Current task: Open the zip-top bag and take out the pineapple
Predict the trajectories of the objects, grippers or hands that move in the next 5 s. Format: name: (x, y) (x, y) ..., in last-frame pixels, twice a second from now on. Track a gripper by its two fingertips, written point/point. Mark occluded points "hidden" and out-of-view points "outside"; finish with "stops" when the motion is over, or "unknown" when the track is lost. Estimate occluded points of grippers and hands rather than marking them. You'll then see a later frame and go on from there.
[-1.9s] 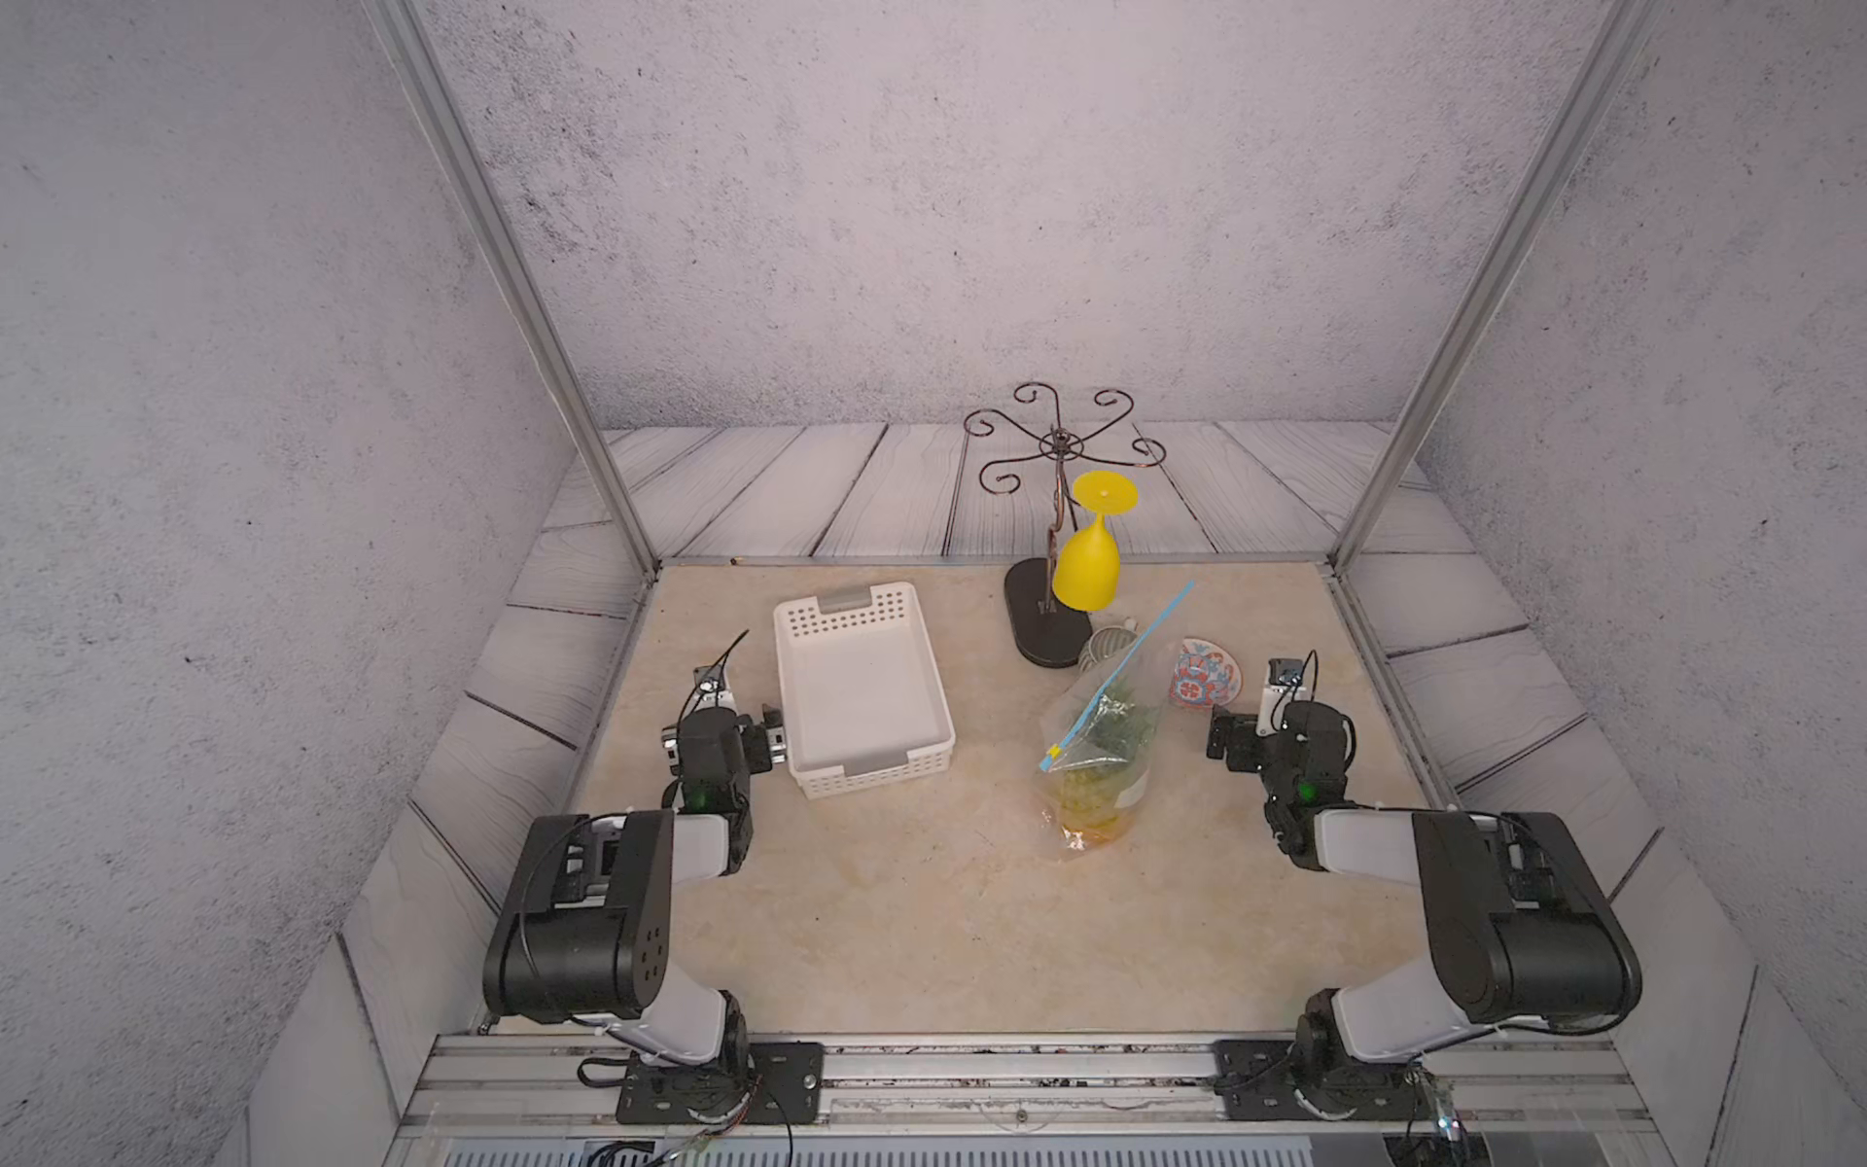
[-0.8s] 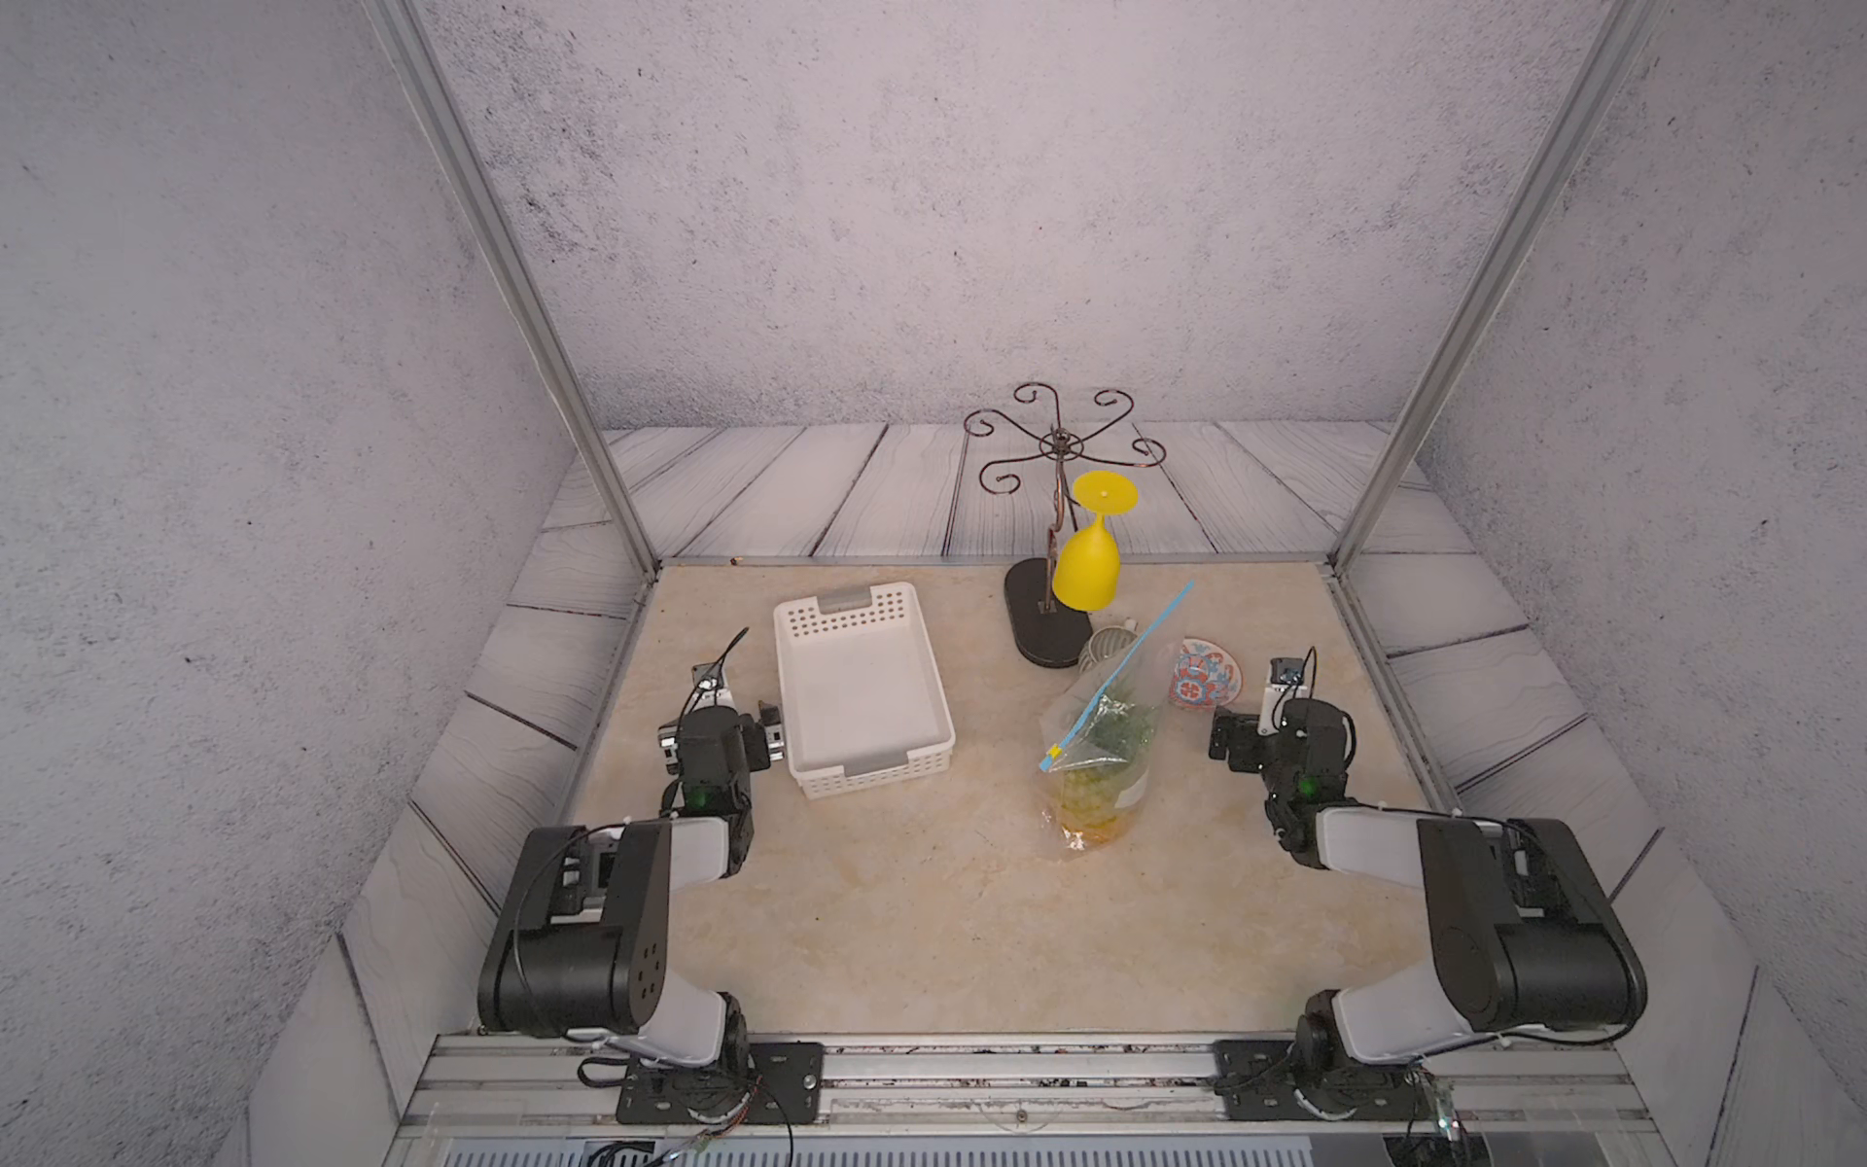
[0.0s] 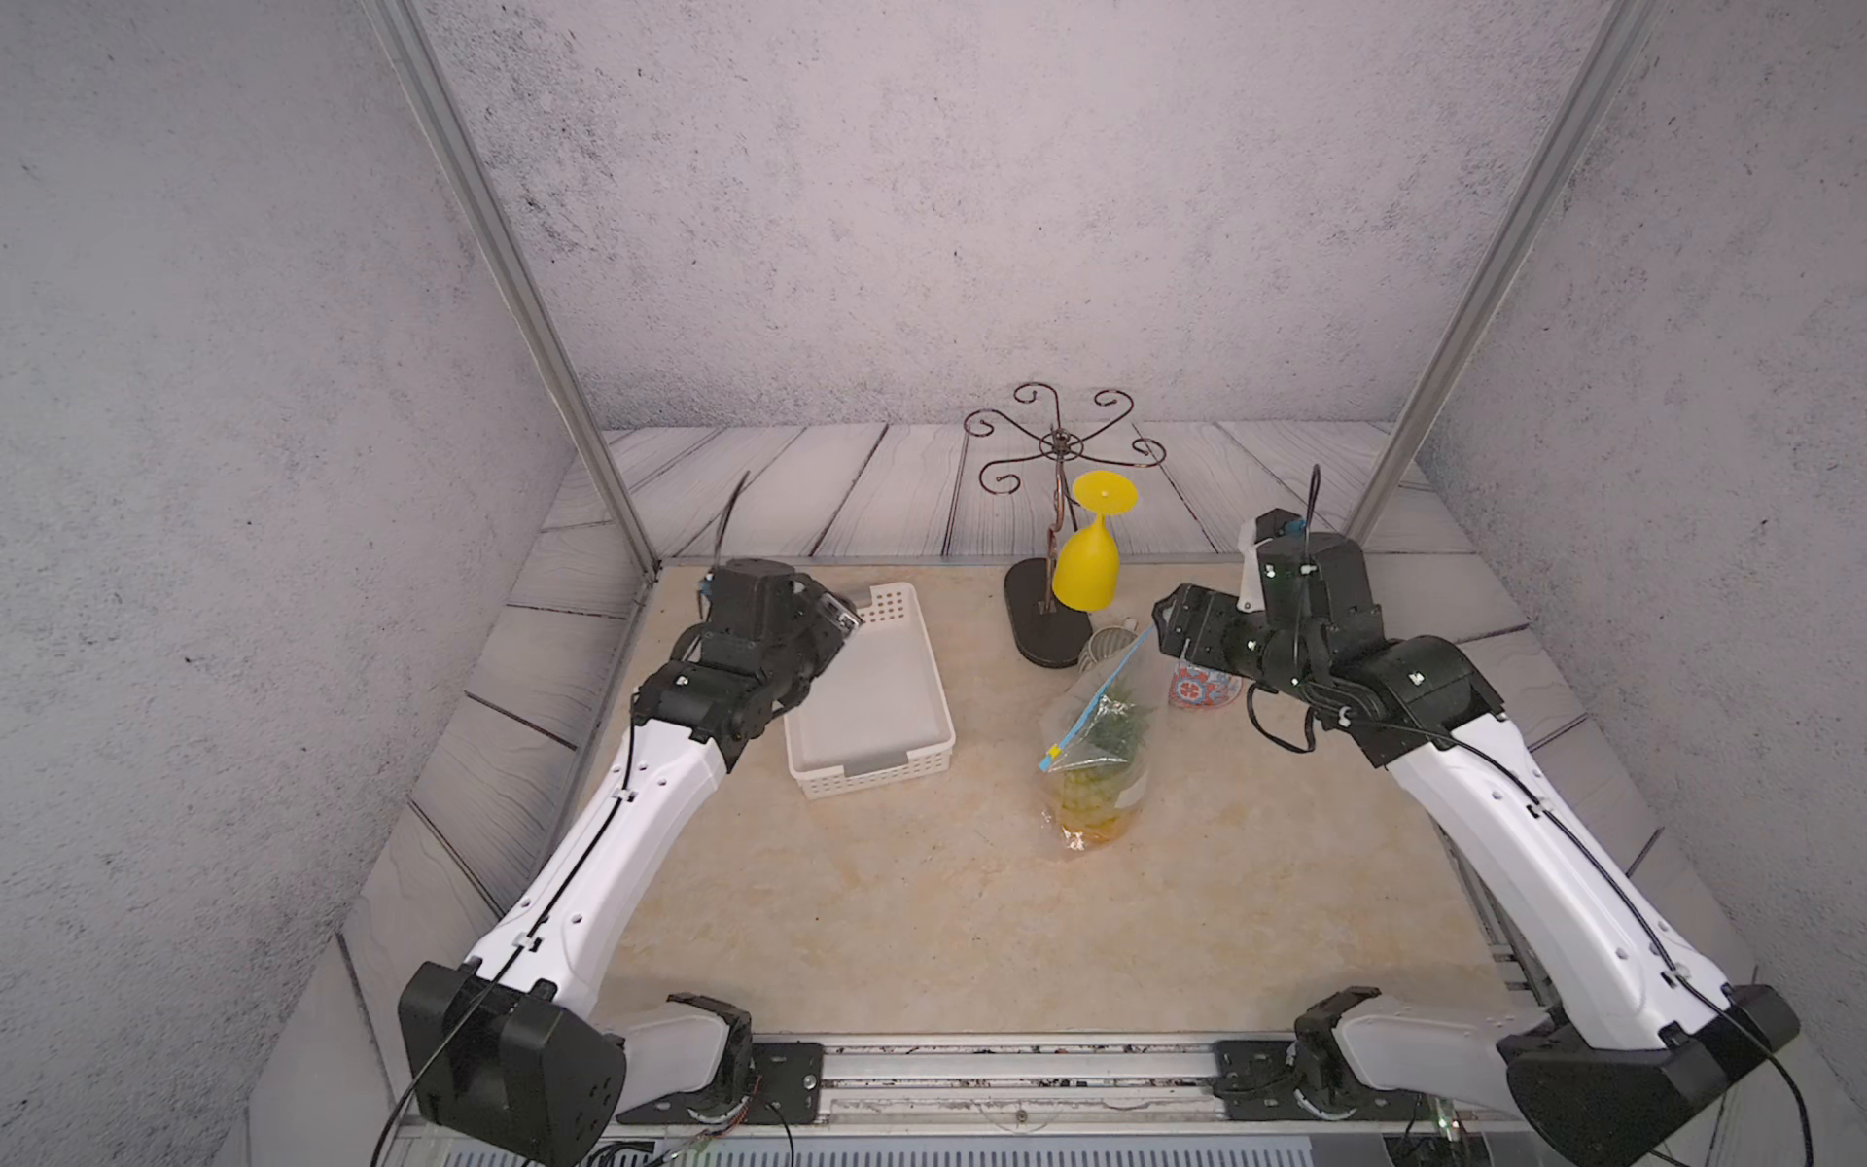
clear zip-top bag: (1103, 735) (1103, 735) (1103, 738) (1103, 739) (1103, 741) (1089, 747) (1066, 750) stops
pineapple: (1097, 773) (1097, 773) (1097, 773) (1097, 773) (1097, 773) (1085, 774) (1067, 775) (1038, 767) stops
robot's left gripper: (812, 652)/(847, 603) (965, 804)/(979, 749) (1053, 759)/(1059, 702) (1046, 769)/(1054, 711) (1068, 754)/(1071, 730) (1012, 704)/(1012, 703) (979, 682)/(979, 681) (984, 673)/(984, 672) (974, 678)/(974, 659) stops
robot's right gripper: (1164, 607)/(1233, 627) (1138, 686)/(1177, 638) (1118, 697)/(1137, 639) (1119, 696)/(1140, 639) (1127, 699)/(1151, 641) (1116, 701)/(1141, 640) (1063, 707)/(1077, 645) (1057, 695)/(1061, 660) (1055, 676)/(1055, 675) stops

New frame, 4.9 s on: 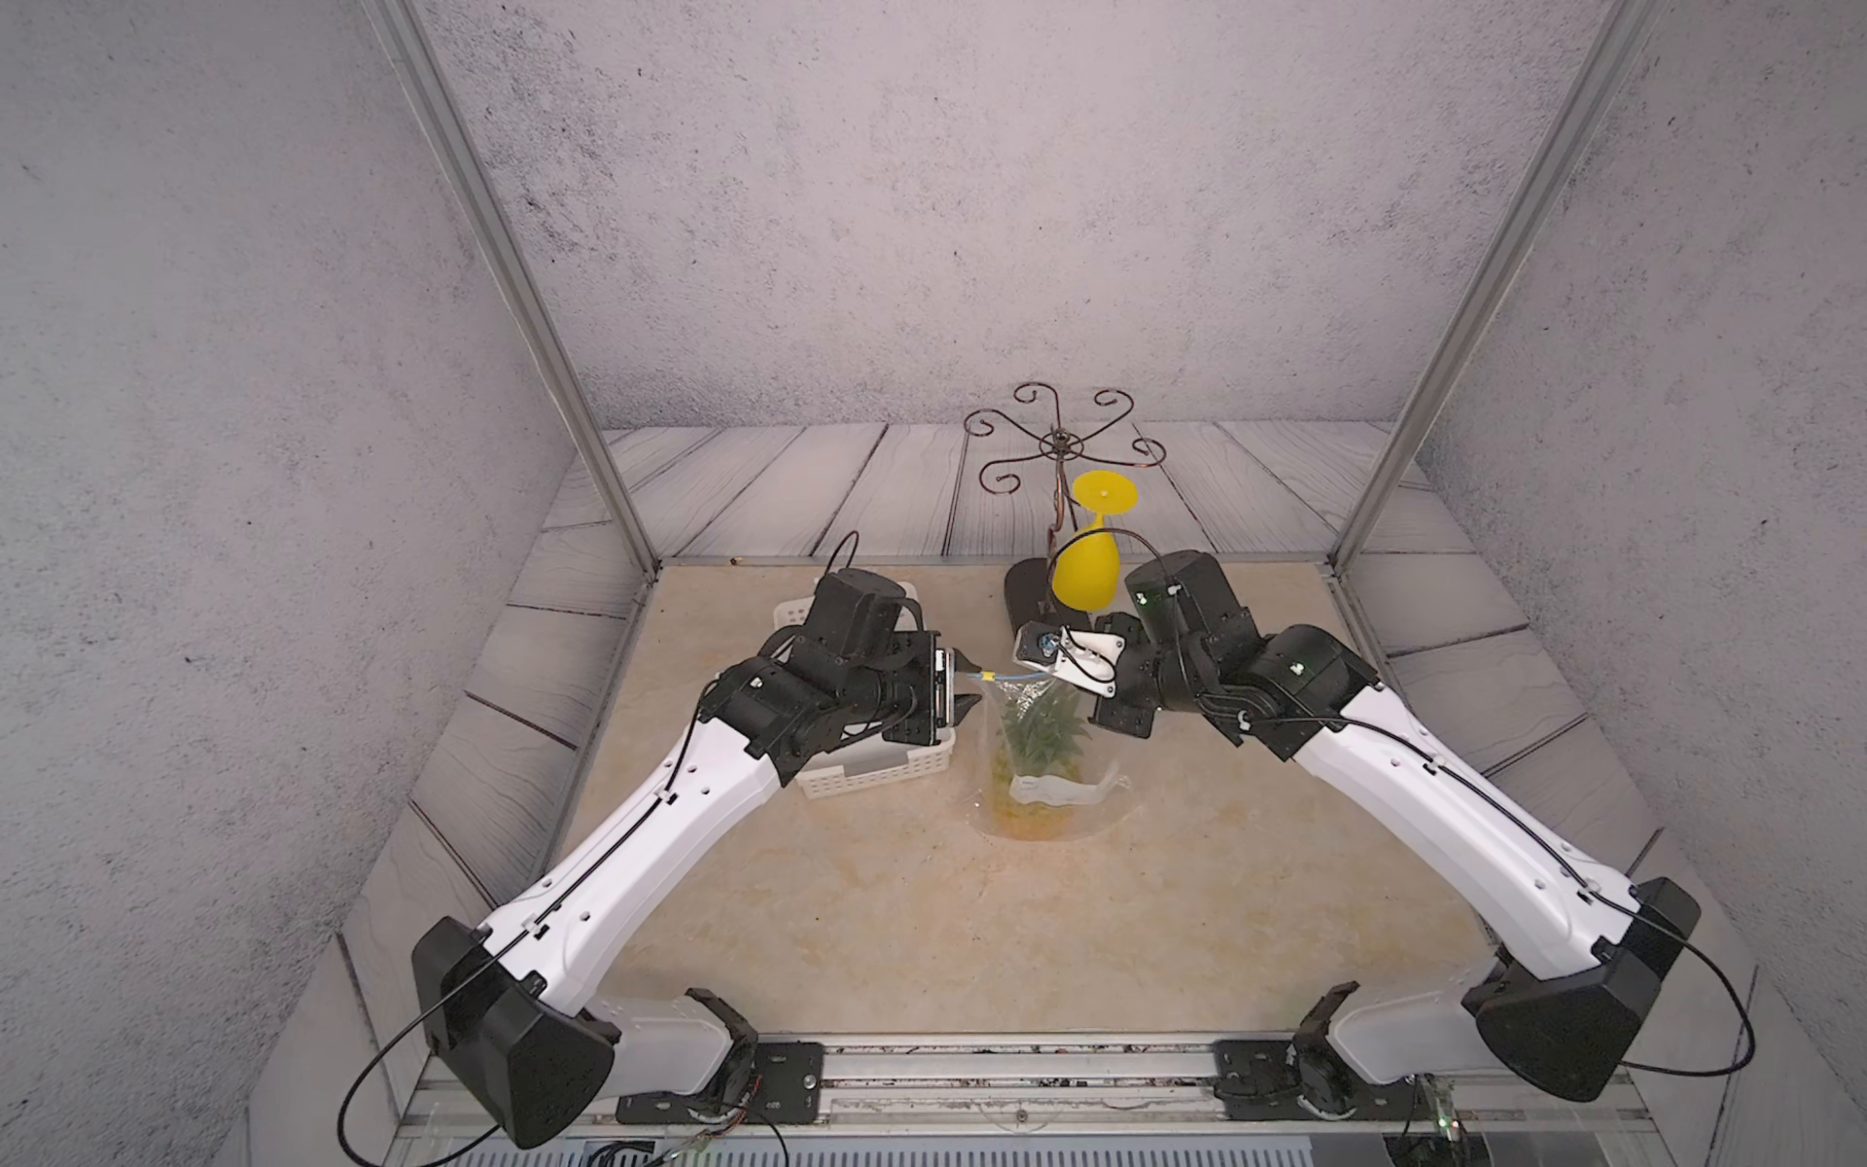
robot's right gripper: (1065, 674)/(1066, 673) (1063, 676)/(1063, 675) (1062, 677)/(1062, 676) (1052, 696)/(1058, 667) (1000, 704)/(1002, 673) (986, 693)/(988, 673) (984, 686)/(985, 676) (1015, 680)/(1016, 673) (1104, 686)/(1106, 680) (1167, 699)/(1170, 693) (1204, 712)/(1208, 707)

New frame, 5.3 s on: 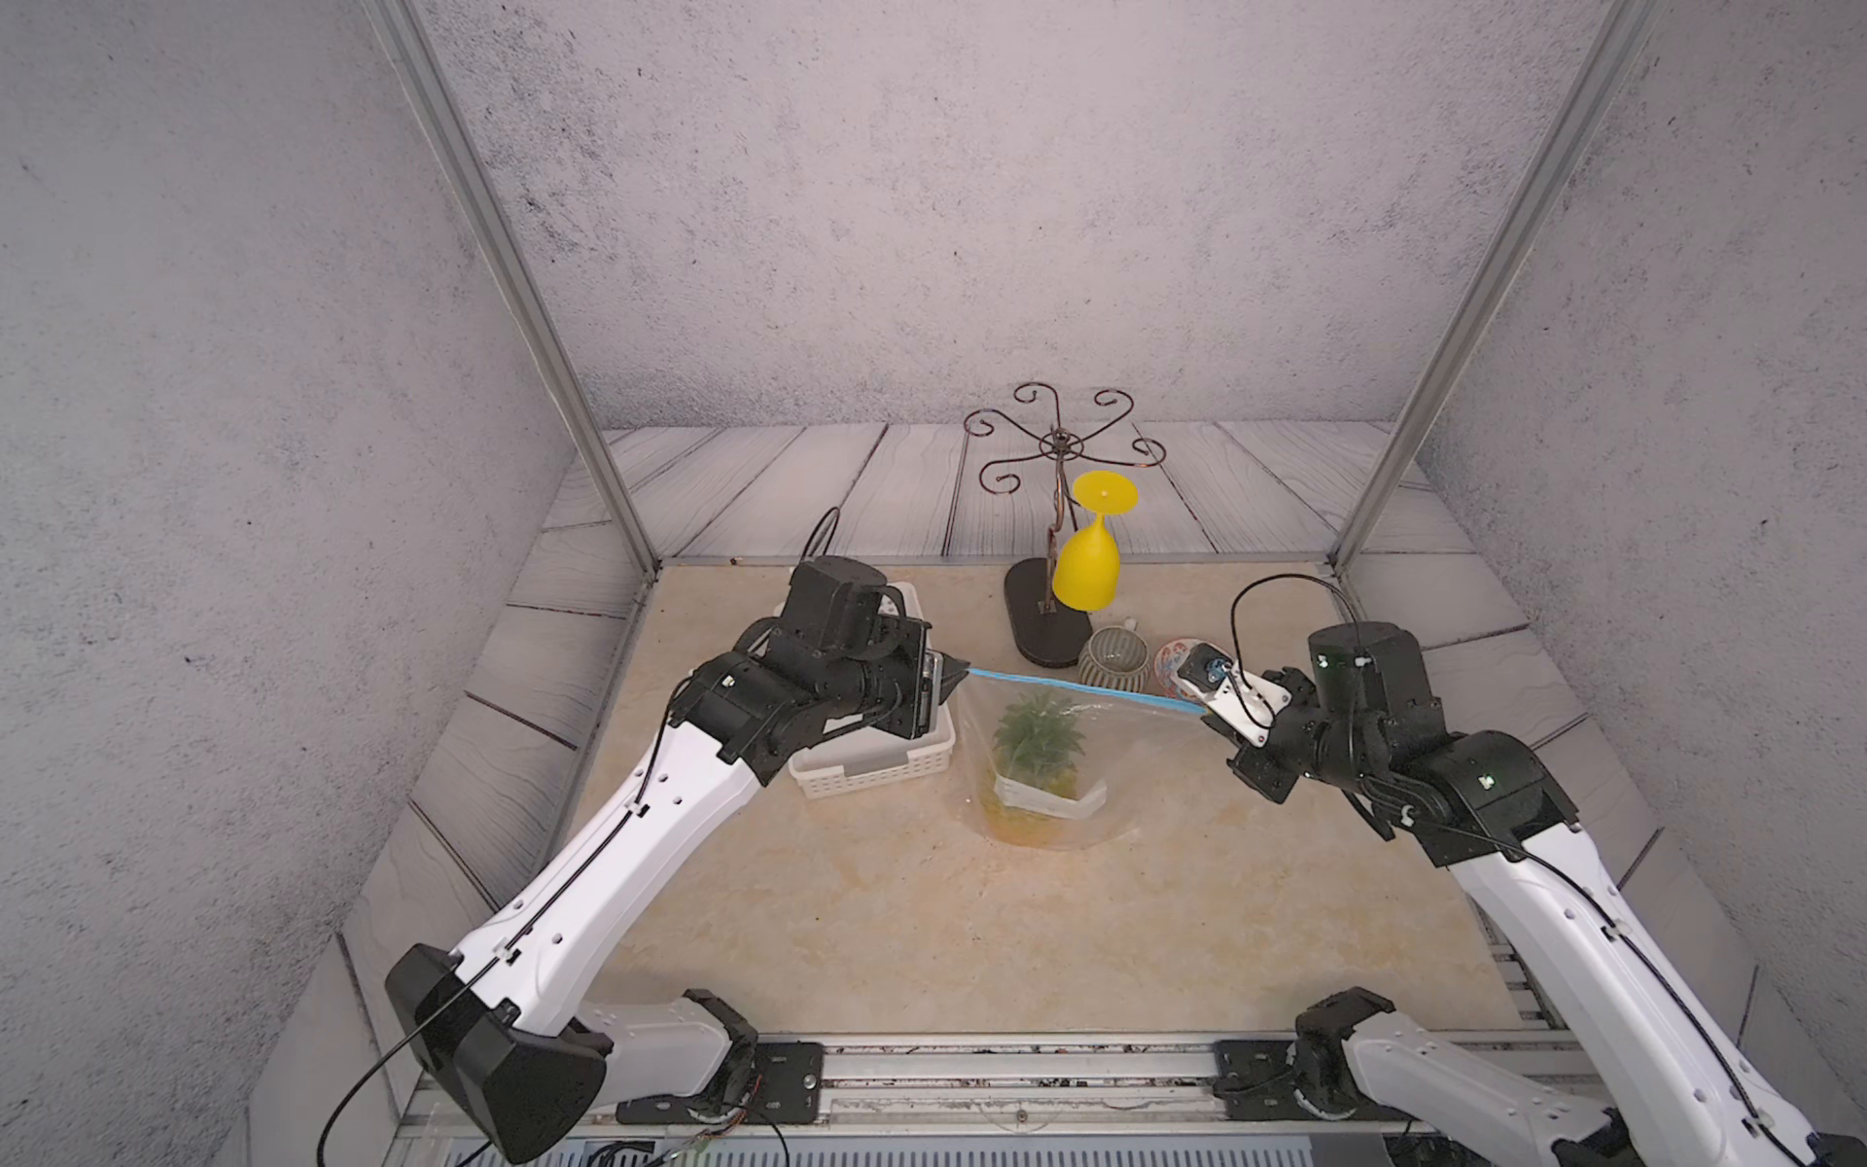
robot's left gripper: (963, 665)/(963, 663) (973, 668)/(973, 666) (963, 705)/(973, 679) (963, 709)/(973, 686) (963, 702)/(973, 680) (963, 697)/(974, 675) (962, 695)/(975, 673) (984, 717)/(1004, 694) (990, 722)/(1015, 698) (1001, 710)/(1035, 691) (1004, 715)/(1034, 701)
robot's right gripper: (1211, 719)/(1216, 711) (1141, 729)/(1160, 692) (1096, 705)/(1105, 686) (1092, 681)/(1107, 654) (1085, 682)/(1098, 654) (1081, 666)/(1095, 638) (1079, 675)/(1094, 643) (1082, 673)/(1083, 672) stops

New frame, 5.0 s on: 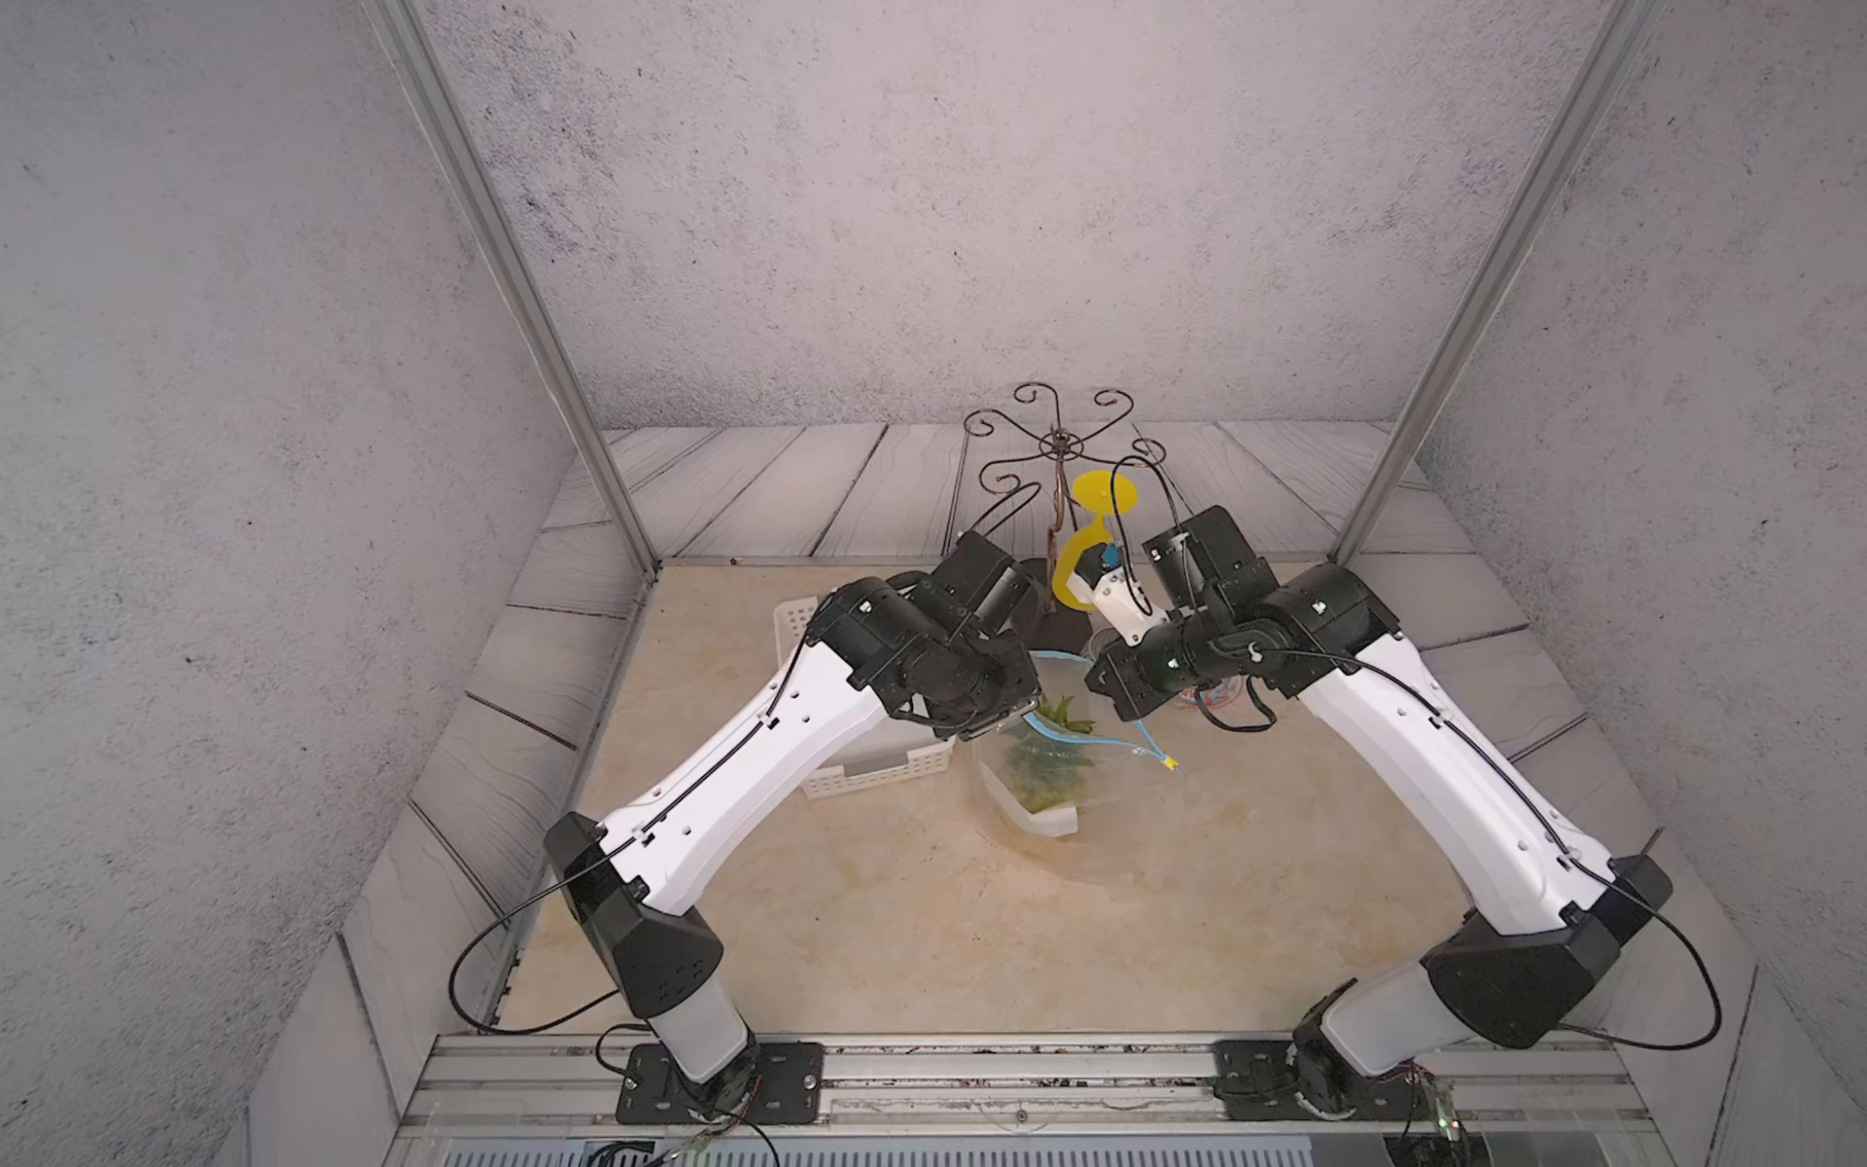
pineapple: (1044, 773) (1046, 772) (1049, 770) (1050, 772) (1050, 775) (1049, 777) (1051, 768) (1063, 736) (1076, 712) (1089, 700) (1086, 688)
robot's left gripper: (1004, 715)/(1034, 701) (1013, 697)/(1014, 697) (1013, 715)/(1014, 714) (1019, 721)/(1021, 720) (1018, 727)/(1020, 727) (1032, 722)/(1033, 721) (956, 719)/(990, 696) (919, 782)/(950, 730) (977, 791)/(1001, 716) (1017, 777)/(1020, 768) (1018, 773)/(1019, 773)
robot's right gripper: (1089, 684)/(1090, 684) (1091, 686)/(1091, 685) (1085, 672)/(1109, 653) (1058, 708)/(1091, 699) (1032, 726)/(1090, 717) (1016, 733)/(1068, 727) (1061, 729)/(1071, 727) (1078, 659)/(1089, 658) (1101, 639)/(1111, 638) (1119, 624)/(1129, 623) (1118, 605)/(1128, 605)

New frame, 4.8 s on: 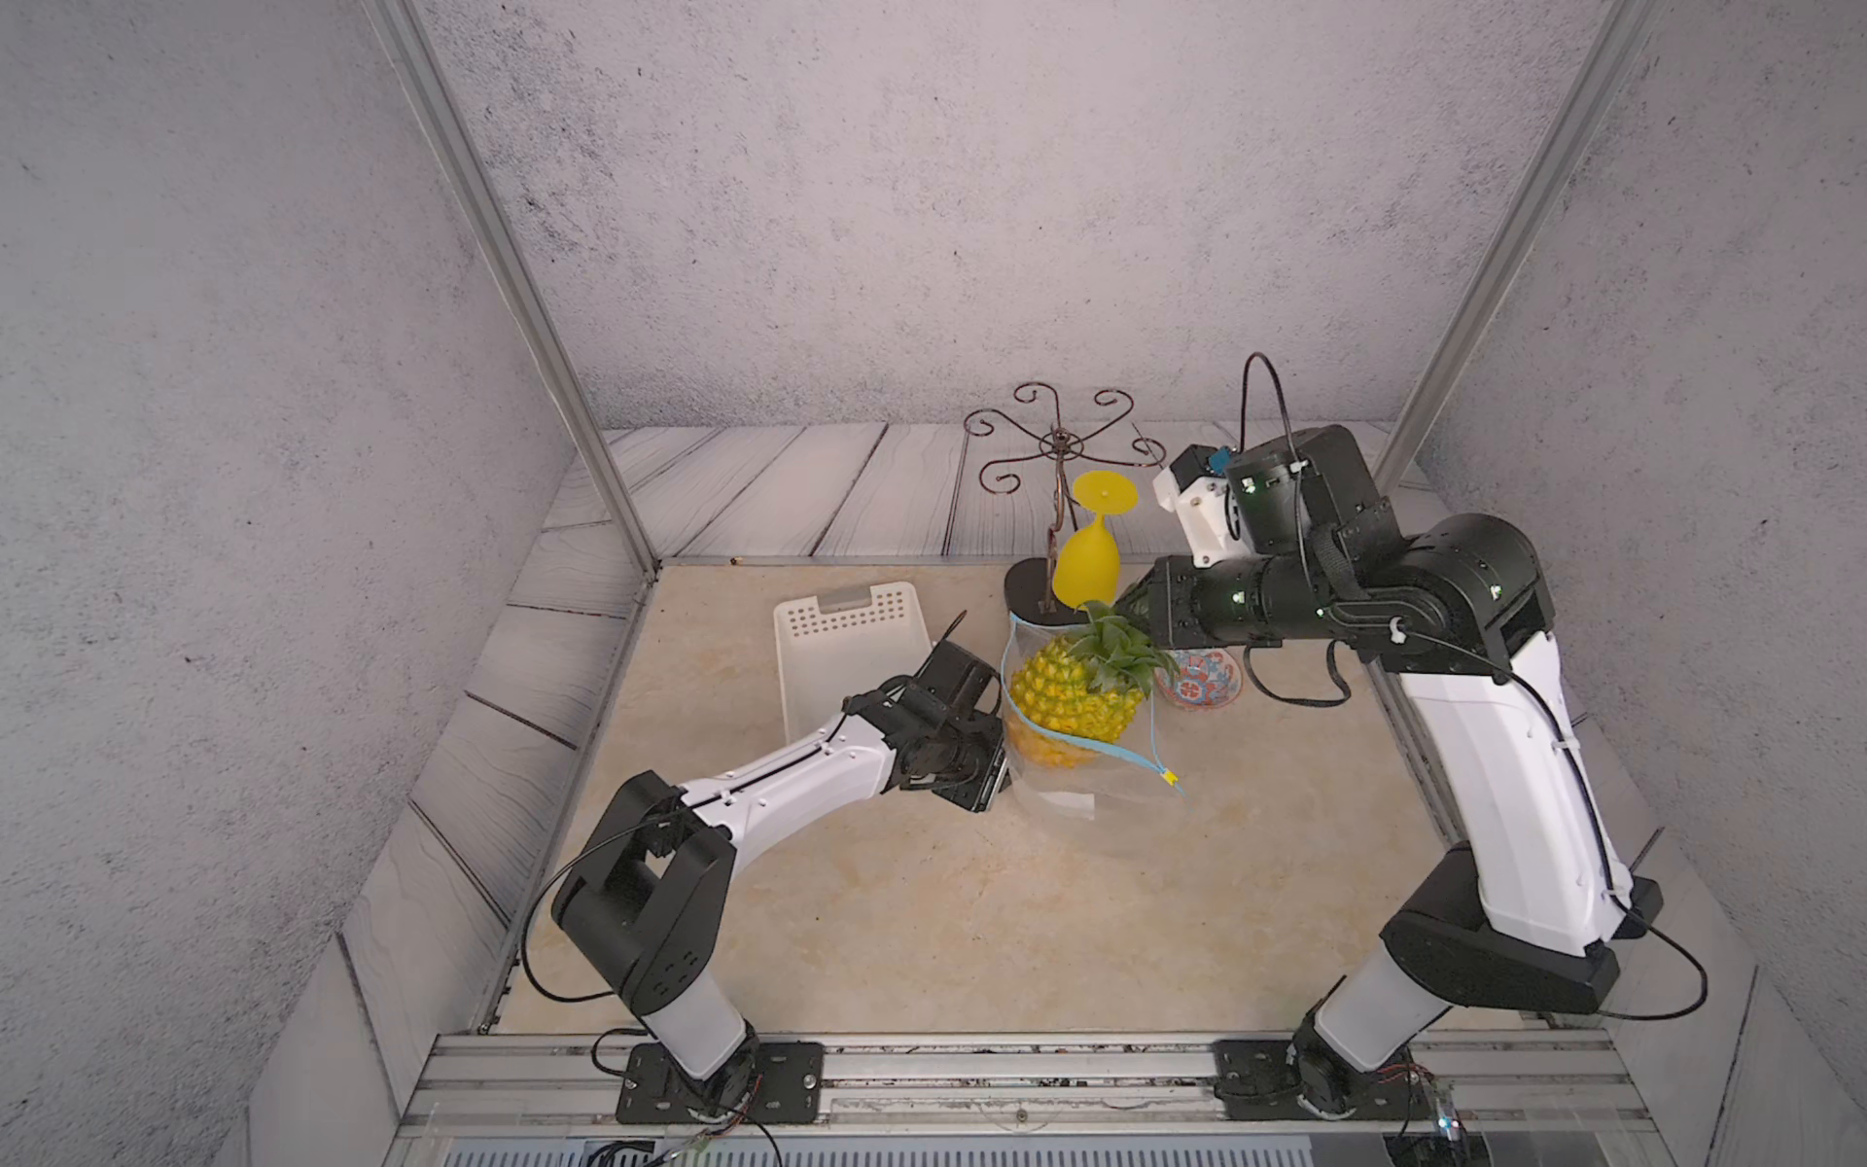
clear zip-top bag: (1085, 741) (1091, 733) (1132, 765) (1127, 759) (1117, 740) (1119, 737) (1117, 735) (1129, 736) stops
pineapple: (1082, 686) (1091, 691) (1126, 751) (1121, 747) (1118, 715) (1130, 675) (1156, 604) (1135, 578) (960, 621) (902, 682) (890, 680)
robot's left gripper: (1020, 776)/(1020, 775) (959, 786)/(992, 720) (996, 772)/(1016, 698) (1048, 790)/(1066, 717) (1067, 758)/(1067, 757) (1053, 765)/(1053, 764) (1041, 767)/(1042, 766) (1011, 758)/(1034, 713) (820, 711)/(848, 668) (719, 766)/(758, 733) (719, 779)/(763, 746)
robot's right gripper: (1121, 609)/(1132, 609) (1111, 620)/(1121, 619) (1145, 690)/(1152, 682) (1134, 691)/(1140, 682) (1146, 660)/(1153, 651) (1163, 612)/(1172, 604) (1205, 546)/(1216, 540) (1186, 491)/(1198, 486) (964, 553)/(973, 548) (885, 630)/(893, 625) (848, 630)/(884, 610)

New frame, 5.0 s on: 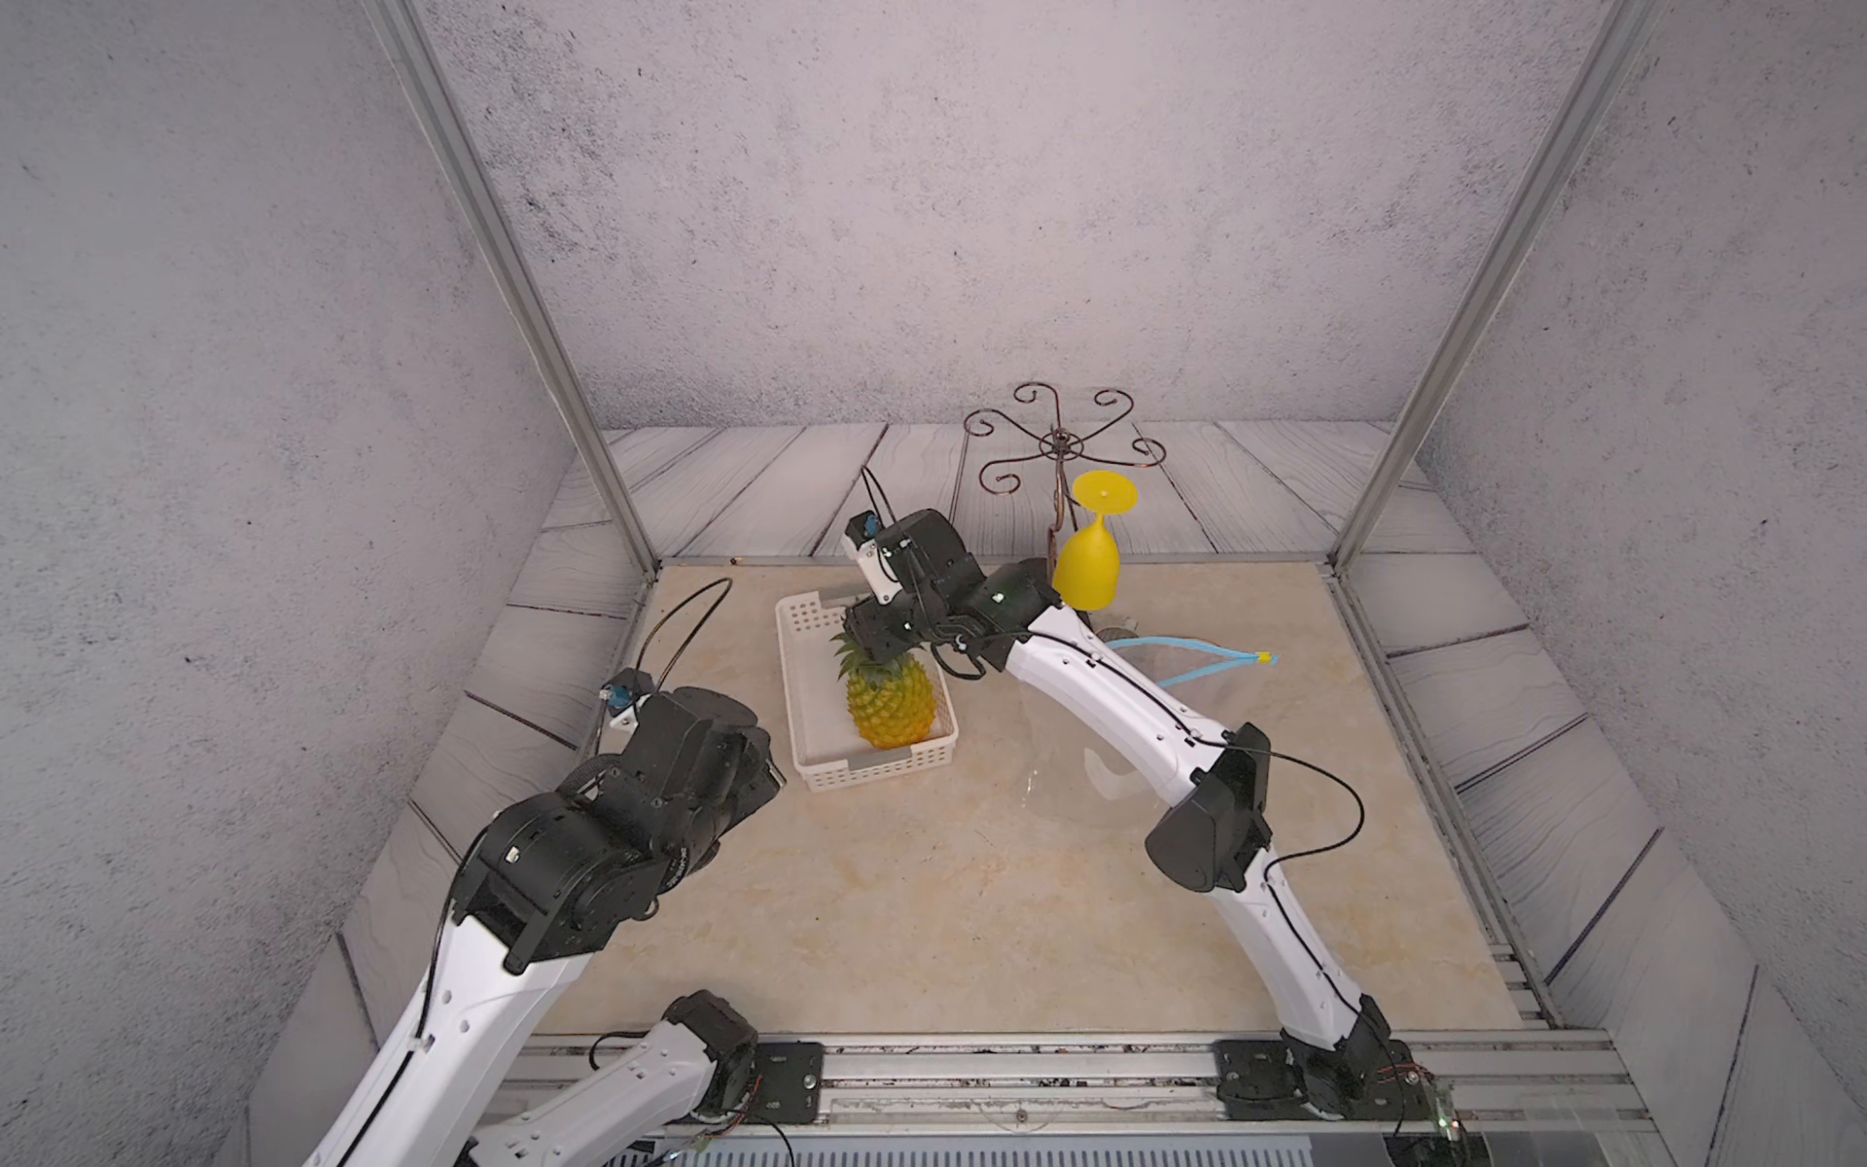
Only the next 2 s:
robot's left gripper: (718, 779)/(764, 746) (707, 762)/(790, 716) (698, 763)/(782, 717) (699, 785)/(780, 769) (678, 744)/(751, 730)
robot's right gripper: (846, 627)/(884, 606) (964, 513)/(1050, 482) (1344, 634)/(1442, 675) (1285, 748)/(1368, 776) (1234, 721)/(1309, 731)

